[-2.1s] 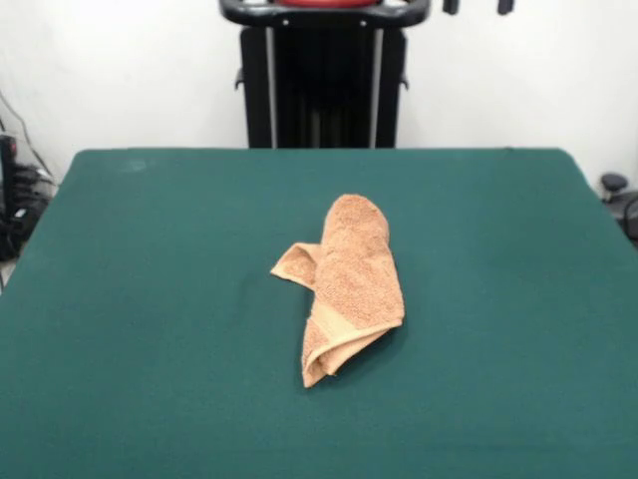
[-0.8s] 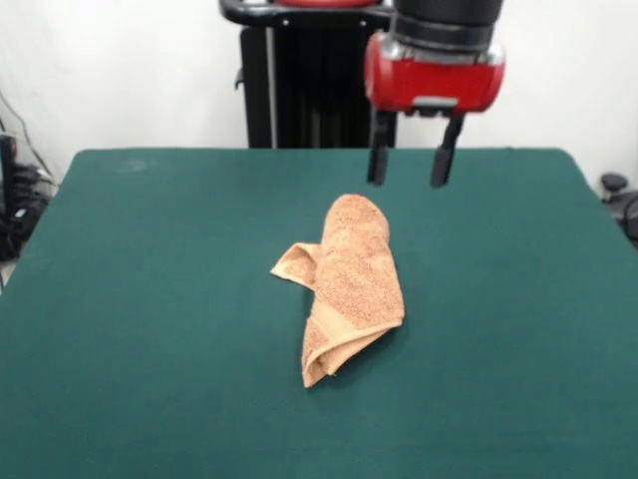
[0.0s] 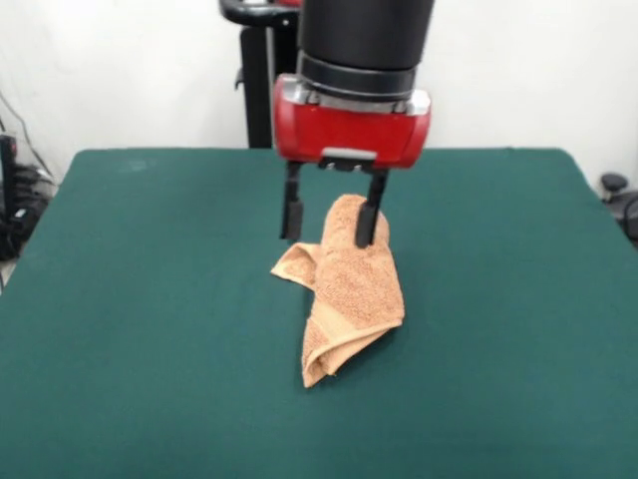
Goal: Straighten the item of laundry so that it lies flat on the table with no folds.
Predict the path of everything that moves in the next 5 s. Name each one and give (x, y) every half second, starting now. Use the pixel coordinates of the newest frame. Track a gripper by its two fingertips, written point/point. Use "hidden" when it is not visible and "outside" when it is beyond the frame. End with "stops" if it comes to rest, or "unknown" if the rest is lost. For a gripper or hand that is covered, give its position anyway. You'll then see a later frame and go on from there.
gripper: (361, 243)/(308, 239) (291, 267)/(238, 261) (263, 277)/(211, 271) (271, 278)/(221, 272) (304, 263)/(257, 259) (314, 261)/(269, 257) (297, 275)/(252, 270) (300, 290)/(257, 285) (330, 289)/(292, 286) (344, 280)/(307, 278) (346, 266)/(308, 263)

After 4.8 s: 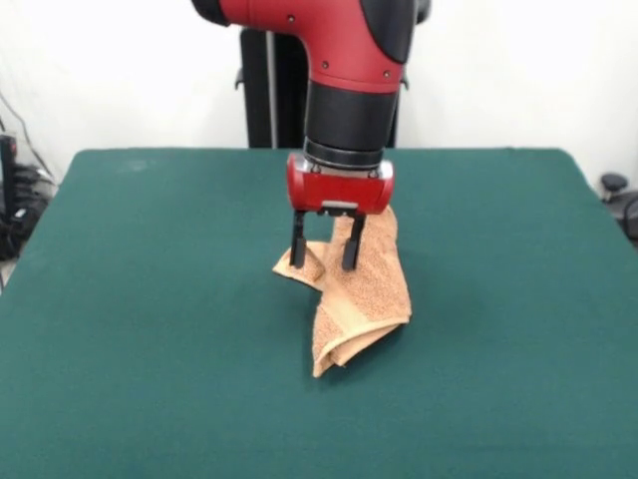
orange towel: (354, 282) (356, 284) (360, 286) (364, 290) (367, 293) (373, 296) (384, 295) (401, 290) (409, 287) (427, 285) (454, 290)
gripper: (345, 269)/(308, 267) (355, 261)/(317, 259) (367, 266)/(330, 264) (373, 280)/(336, 278) (379, 293)/(342, 289) (388, 295)/(351, 290) (414, 296)/(377, 291) (452, 297)/(413, 291) (476, 298)/(437, 291) (509, 297)/(469, 289) (608, 280)/(566, 272)

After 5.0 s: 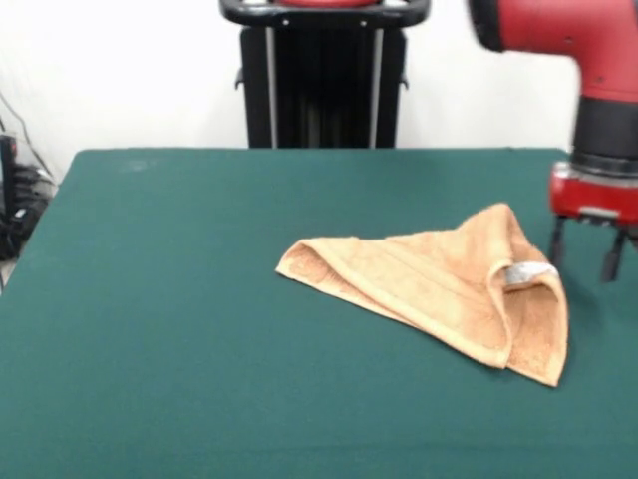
gripper: (608, 280)/(566, 272) outside/(634, 241) (634, 242)/(591, 233) (587, 217)/(541, 208) (544, 216)/(500, 207) (468, 246)/(429, 235) (445, 259)/(409, 247) (457, 261)/(420, 250) (477, 271)/(437, 259) (484, 322)/(440, 309) (490, 357)/(447, 344)

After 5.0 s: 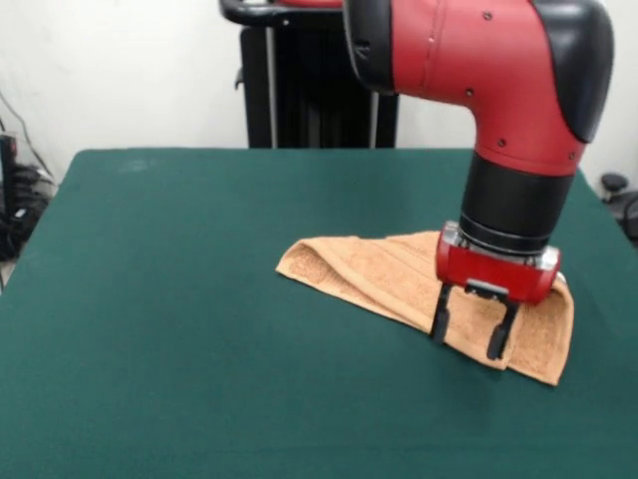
gripper: (490, 357)/(447, 344) (520, 348)/(477, 335) (543, 332)/(497, 319) (527, 313)/(478, 300) (464, 314)/(419, 299) (480, 312)/(435, 297) (511, 307)/(466, 294) (509, 308)/(464, 295) (500, 323)/(458, 310) (507, 331)/(468, 319) (511, 332)/(472, 320)

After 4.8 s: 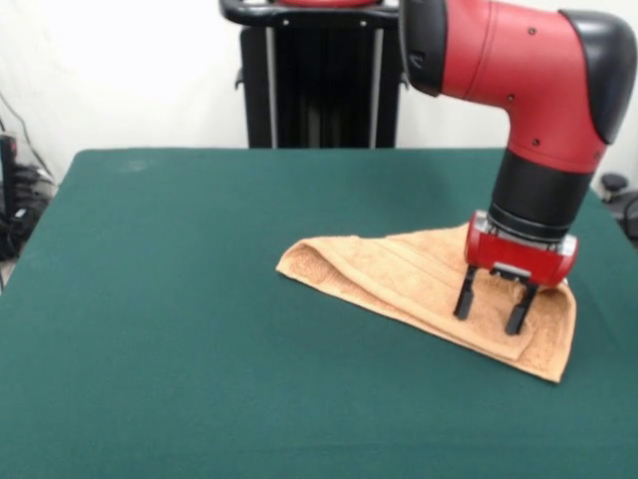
gripper: (510, 332)/(472, 320) (512, 332)/(473, 319) (514, 323)/(475, 310) (468, 293)/(430, 281) (437, 287)/(400, 274) (505, 284)/(466, 273) (536, 286)/(496, 275) (538, 294)/(498, 282) (578, 294)/(536, 281) (594, 318)/(551, 304) (563, 325)/(522, 310)

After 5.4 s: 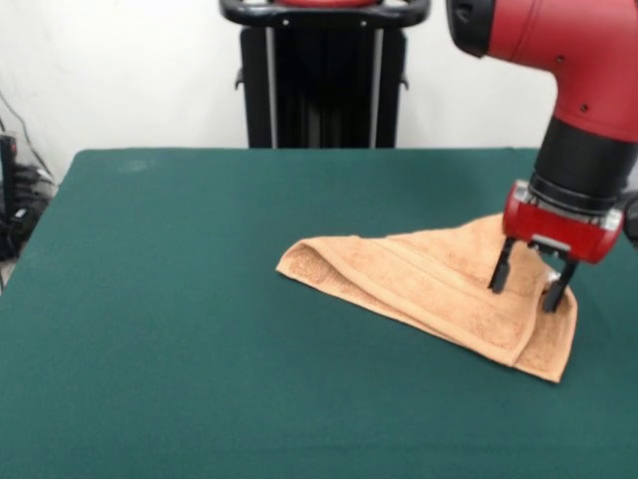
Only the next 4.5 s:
gripper: (547, 309)/(507, 294) (561, 292)/(519, 278) (558, 291)/(515, 276) (541, 290)/(500, 275) (537, 285)/(498, 271) (554, 282)/(515, 268) (549, 288)/(510, 274) (548, 301)/(509, 287) (547, 316)/(510, 302) (547, 319)/(510, 305)

